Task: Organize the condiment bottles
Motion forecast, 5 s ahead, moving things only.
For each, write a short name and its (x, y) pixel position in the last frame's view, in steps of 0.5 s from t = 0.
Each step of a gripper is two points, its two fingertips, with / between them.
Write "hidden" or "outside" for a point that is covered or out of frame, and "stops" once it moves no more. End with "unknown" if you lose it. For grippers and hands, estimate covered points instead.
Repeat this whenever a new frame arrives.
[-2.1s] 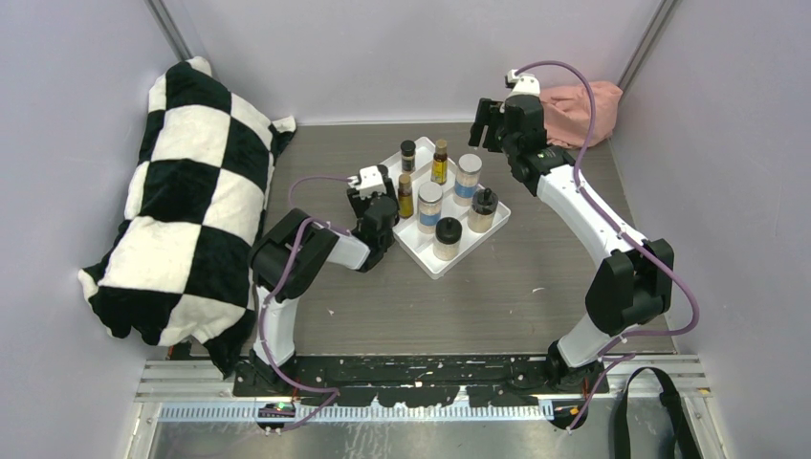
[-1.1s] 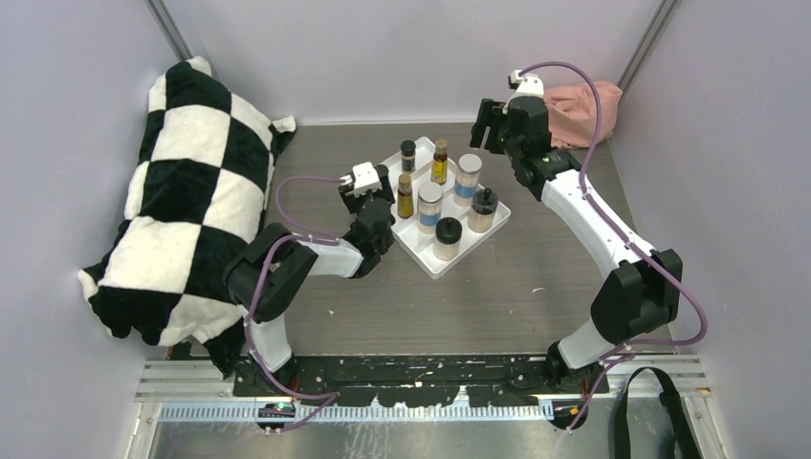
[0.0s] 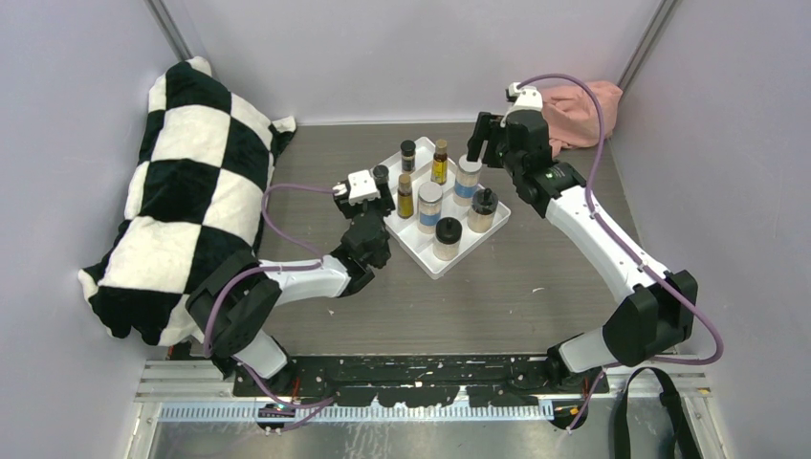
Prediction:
robot's left gripper: (352, 185)/(376, 178) (349, 183)/(374, 176) (342, 180)/(368, 173) (333, 179)/(360, 172) (309, 180)/(335, 171) (279, 144)/(302, 130) (297, 174)/(316, 166) (262, 199)/(278, 188) (283, 135)/(302, 128) (329, 138)/(347, 137) (320, 164)/(339, 161)
robot's right gripper: (470, 143)/(499, 146) (468, 145)/(498, 147) (462, 148)/(492, 149) (462, 147)/(492, 148) (451, 136)/(484, 136) (509, 114)/(542, 121) (527, 158)/(562, 166) (435, 119)/(467, 119) (524, 96)/(556, 105) (556, 127)/(589, 141) (547, 139)/(579, 152)

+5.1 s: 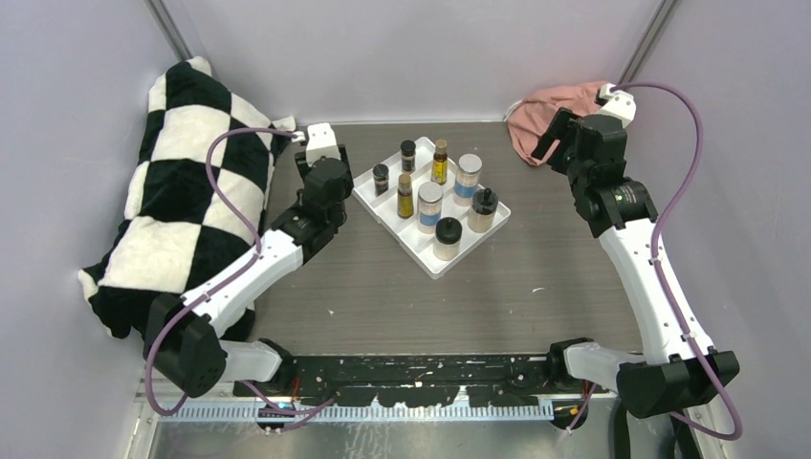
robot's left gripper: (318, 166)/(337, 162) (319, 171)/(342, 166) (315, 173)/(344, 167) (309, 177)/(349, 167) (309, 180)/(349, 169) (308, 181)/(348, 171) (309, 182)/(349, 172) stops
robot's right gripper: (542, 139)/(575, 152) (534, 144)/(567, 155) (532, 145)/(565, 155) (529, 146)/(562, 156) (528, 149)/(560, 159) stops

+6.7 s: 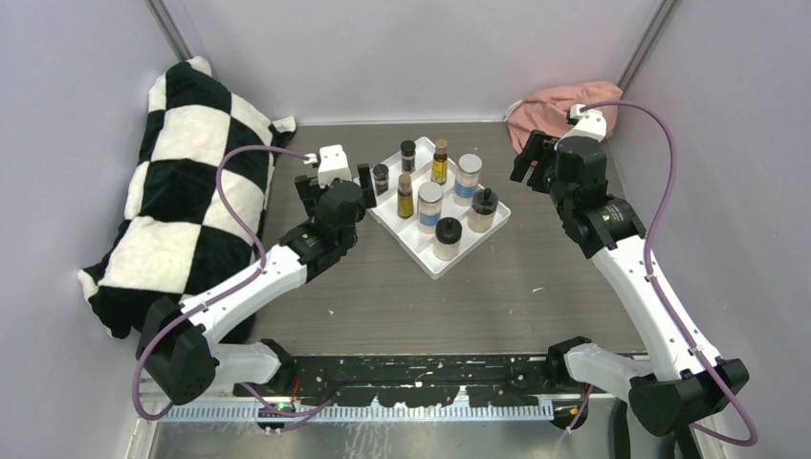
black and white checkered pillow: (189, 207) (189, 204) (189, 200) (188, 197) (188, 194) (188, 190) (188, 187) (188, 184) (188, 181) (188, 177) (187, 174)

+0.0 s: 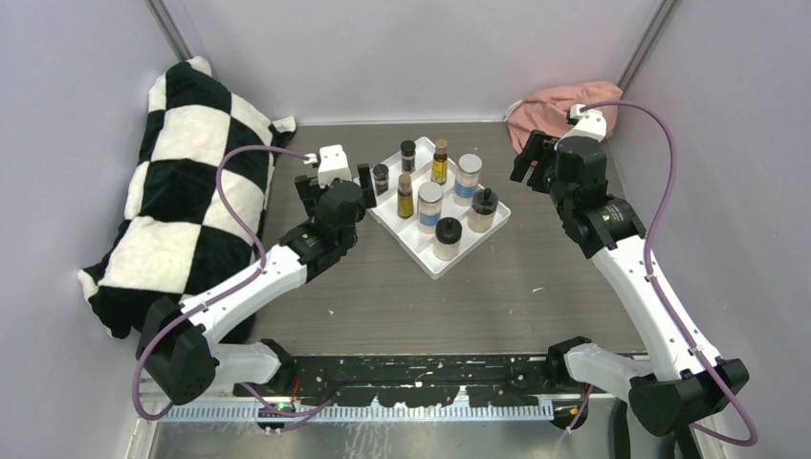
black and white checkered pillow: (189, 207) (189, 203) (189, 200) (188, 197) (188, 193) (188, 190) (188, 187) (188, 184) (188, 180) (188, 177) (187, 174)

